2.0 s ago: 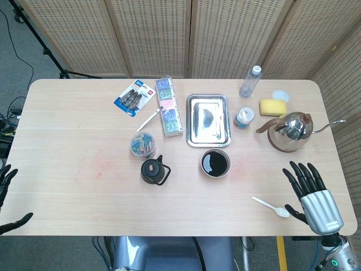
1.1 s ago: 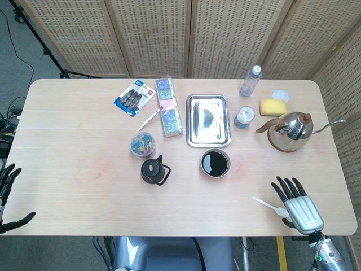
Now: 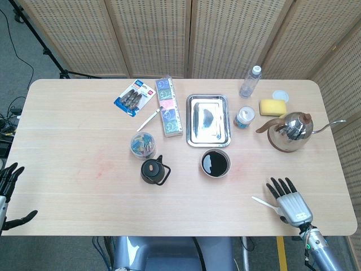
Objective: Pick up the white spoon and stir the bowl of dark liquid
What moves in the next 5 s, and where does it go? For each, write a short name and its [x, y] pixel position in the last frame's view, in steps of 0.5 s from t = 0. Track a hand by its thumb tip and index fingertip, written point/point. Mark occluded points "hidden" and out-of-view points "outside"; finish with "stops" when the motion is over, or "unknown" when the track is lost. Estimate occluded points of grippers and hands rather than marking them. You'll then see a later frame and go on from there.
white plastic spoon: [272, 207] [271, 200] [271, 200] [271, 200] [271, 200] [271, 200] [271, 200] [271, 200] [271, 200] [271, 196] [271, 195]
right robot hand: [281, 217]/[267, 184] [282, 206]/[269, 173] [273, 206]/[263, 176] [264, 199]/[261, 182] [260, 197]/[259, 185] [258, 197]/[257, 188] [256, 199]/[256, 191] [255, 199]/[254, 193] stops

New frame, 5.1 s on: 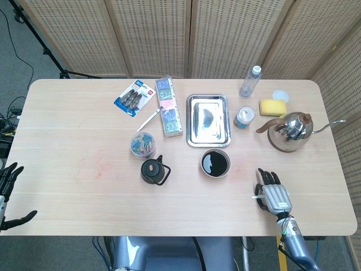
white plastic spoon: [271, 195] [262, 185] [240, 168] [219, 162] [210, 161] [209, 162] [208, 162] [213, 159] [218, 161] [218, 159] [219, 158]
right robot hand: [257, 198]/[257, 195] [252, 190]/[250, 186] [232, 172]/[231, 168] [213, 163]/[211, 159] [204, 161]/[202, 157] [203, 162]/[201, 158] [203, 162]/[201, 157] [210, 158]/[208, 153] [213, 160]/[212, 155] [213, 159]/[211, 153] [215, 158]/[213, 152]

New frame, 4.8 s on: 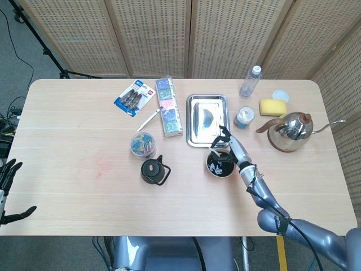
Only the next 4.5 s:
white plastic spoon: [218, 155] [221, 163] [213, 162] [222, 158] [218, 161] [222, 161] [222, 164] [223, 162] [221, 164] [215, 171]
right robot hand: [214, 154]/[212, 148] [217, 164]/[215, 158] [209, 161]/[206, 156] [218, 157]/[217, 151] [214, 161]/[212, 155] [219, 160]/[217, 154] [219, 164]/[218, 158] [220, 163]/[219, 157] [221, 163]/[222, 147] [218, 170]/[222, 140]

